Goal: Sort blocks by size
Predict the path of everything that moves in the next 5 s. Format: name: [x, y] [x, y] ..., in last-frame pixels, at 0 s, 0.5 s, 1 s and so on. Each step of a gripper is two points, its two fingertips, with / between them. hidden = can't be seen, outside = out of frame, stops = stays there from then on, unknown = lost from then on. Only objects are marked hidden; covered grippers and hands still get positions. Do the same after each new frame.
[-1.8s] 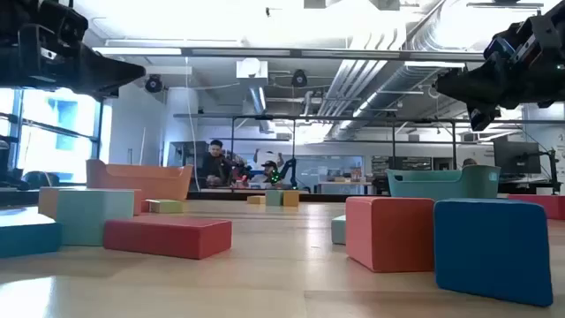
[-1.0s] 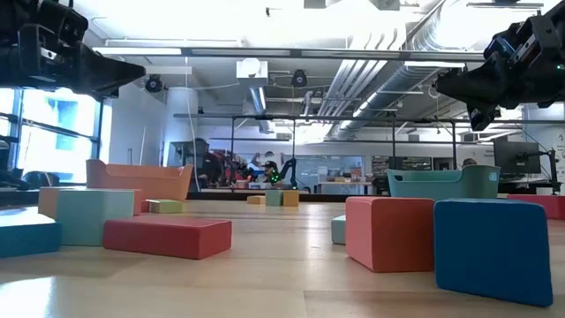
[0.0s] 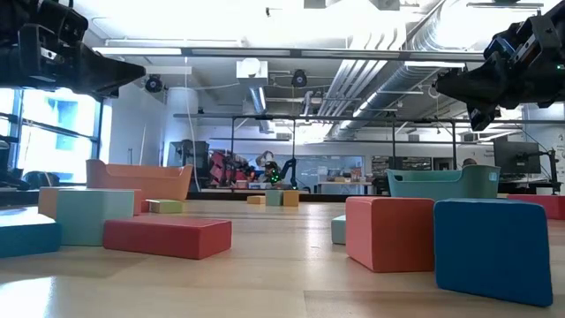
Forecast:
flat light green block: [164, 206] [164, 206] [164, 206] [180, 206] [213, 207] [229, 207] [229, 207] [221, 198] [201, 175] [182, 153] [157, 165]
robot's left gripper: [145, 73]/[145, 73] [138, 31]/[138, 31] [174, 67]/[171, 65] [160, 190]/[155, 189] [250, 166]/[251, 164] [240, 176]/[227, 181] [242, 196]/[222, 201] [243, 228]/[227, 232] [241, 207]/[236, 208] [208, 138]/[211, 140] [162, 171]/[165, 172]

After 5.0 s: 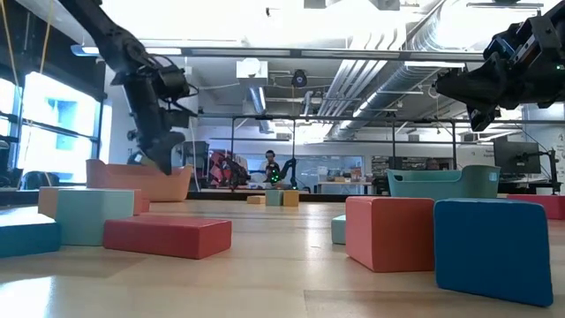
robot's left gripper: [162, 171]/[165, 172] [150, 176]/[159, 180] [193, 120]/[202, 119] [229, 84]/[233, 80] [250, 90]/[253, 86] [255, 98]/[260, 97] [243, 95]/[251, 97] [242, 96]/[251, 98] [252, 88]/[260, 87] stops
robot's right gripper: [437, 91]/[437, 91] [437, 91]/[437, 91] [437, 91]/[437, 91] [437, 91]/[437, 91] [435, 91]/[435, 91] [427, 79]/[427, 79] [407, 99]/[407, 99] [349, 116]/[352, 117] [297, 162]/[302, 164] [292, 190]/[299, 190] [332, 160]/[334, 161]

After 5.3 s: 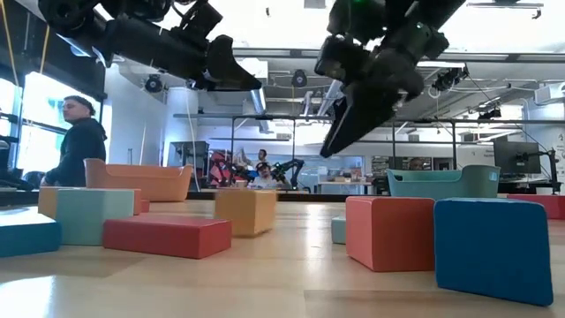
yellow-orange cube: [245, 211] [227, 217] [227, 217] [227, 217] [242, 212] [278, 197] [315, 183] [385, 143] [426, 167] [436, 178] [429, 183]
robot's left gripper: [253, 87]/[261, 86] [260, 51]/[266, 44] [244, 37]/[254, 32] [241, 36]/[249, 30] [238, 45]/[246, 41] [238, 45]/[246, 41] [226, 52]/[235, 51] [229, 64]/[240, 65] [229, 61]/[239, 61] [227, 58]/[236, 55] [227, 58]/[236, 55]
robot's right gripper: [335, 152]/[326, 156] [290, 130]/[258, 145] [270, 149]/[235, 163] [277, 166]/[233, 175] [276, 178]/[214, 178] [249, 224]/[196, 234] [304, 205]/[293, 208] [399, 143]/[405, 140] [432, 173]/[439, 170] [434, 184]/[444, 178] [440, 149]/[453, 141]

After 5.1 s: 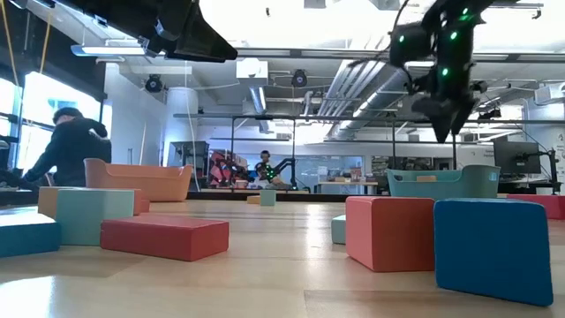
pale orange block: hidden hidden hidden hidden [561, 205] [550, 193] [487, 136] [503, 110] hidden hidden hidden
robot's left gripper: [227, 58]/[236, 55] [227, 58]/[236, 56] [230, 58]/[238, 55] [230, 58]/[238, 55] [230, 58]/[238, 55] [230, 58]/[238, 55] [230, 58]/[238, 54] [230, 58]/[238, 55] [231, 55]/[239, 51] [234, 45]/[242, 39] [237, 35]/[245, 28]
robot's right gripper: [442, 141]/[455, 133] [496, 134]/[497, 131] [563, 176]/[550, 169] outside/[563, 187] outside outside [494, 135]/[491, 131] [485, 127]/[479, 128] outside outside outside

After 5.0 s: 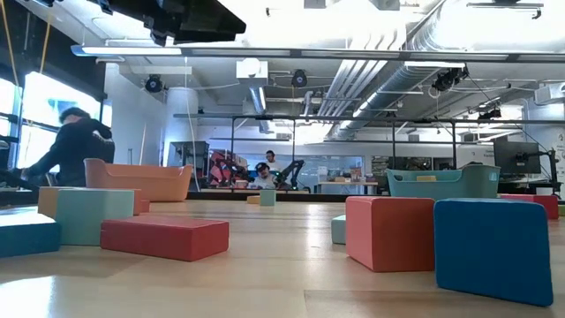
robot's left gripper: [237, 35]/[245, 28] [237, 31]/[245, 23] [244, 45]/[254, 37] [222, 77]/[231, 72] [206, 106]/[217, 104] [207, 123]/[211, 121] [167, 143]/[166, 143] [162, 140]/[159, 139] [155, 135]/[153, 133] [158, 130]/[156, 129] [152, 136]/[145, 133]
robot's right gripper: outside outside [541, 37]/[512, 67] [362, 94]/[361, 109] [328, 124]/[334, 130] [317, 147]/[324, 150] [320, 149]/[329, 152] [319, 142]/[329, 147] [357, 71]/[365, 78] [371, 81]/[379, 88] [371, 93]/[378, 100]

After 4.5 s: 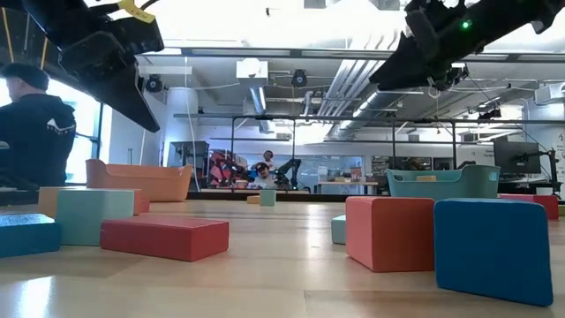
flat red block: [135, 206] [135, 206] [135, 206] [139, 206] [153, 205] [159, 204] [159, 204] [159, 204] [159, 187] [159, 158] [156, 140]
robot's left gripper: [158, 130]/[156, 129] [152, 136]/[145, 133] [121, 170]/[111, 172] [122, 198]/[106, 204] [164, 178]/[165, 182] [155, 178]/[168, 182] [149, 197]/[164, 200] [149, 209]/[161, 210] [202, 170]/[208, 167] [195, 97]/[199, 100] [153, 140]/[158, 143]
robot's right gripper: [371, 81]/[379, 88] [371, 93]/[378, 100] [362, 97]/[368, 103] [361, 95]/[367, 100] [360, 94]/[365, 98] [342, 72]/[352, 77] [337, 69]/[346, 77] [337, 66]/[345, 75] [343, 39]/[345, 52] [346, 33]/[348, 46] [346, 33]/[348, 46]

